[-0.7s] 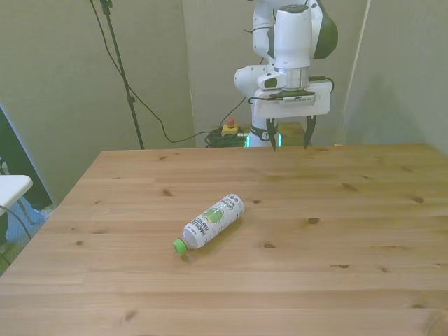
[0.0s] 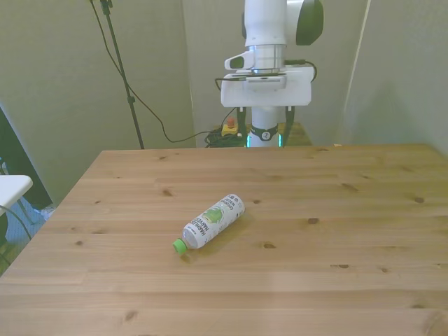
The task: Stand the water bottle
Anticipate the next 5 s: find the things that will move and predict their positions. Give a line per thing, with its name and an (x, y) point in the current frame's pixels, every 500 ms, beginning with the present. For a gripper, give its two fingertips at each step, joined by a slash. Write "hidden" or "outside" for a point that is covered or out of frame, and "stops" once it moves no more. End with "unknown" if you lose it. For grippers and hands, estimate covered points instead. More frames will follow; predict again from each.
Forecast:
white water bottle with green cap: (212, 223) (212, 223) (212, 223) (212, 223) (212, 223) (212, 223) (215, 219) (238, 209) (296, 197) (329, 200) (309, 223)
white gripper with dark fingers: (245, 147)/(283, 148) (216, 180)/(252, 187) (187, 214)/(220, 226) (168, 238)/(199, 255) (167, 243)/(198, 261) (171, 246)/(196, 260) (183, 249)/(199, 257) (210, 239)/(226, 245) (275, 217)/(295, 222) (313, 204)/(337, 212) (291, 212)/(314, 223)

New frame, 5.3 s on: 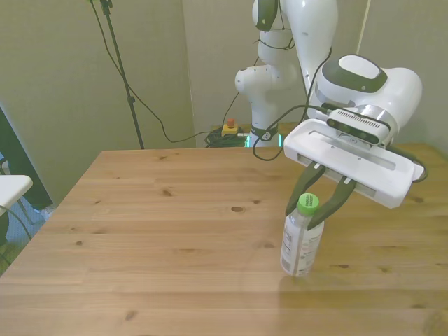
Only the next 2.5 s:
white water bottle with green cap: (302, 237) (297, 250) stops
white gripper with dark fingers: (286, 216)/(307, 230) (281, 229)/(301, 244) (280, 231)/(303, 247) (282, 224)/(314, 245) (284, 193)/(329, 216) (287, 161)/(333, 178)

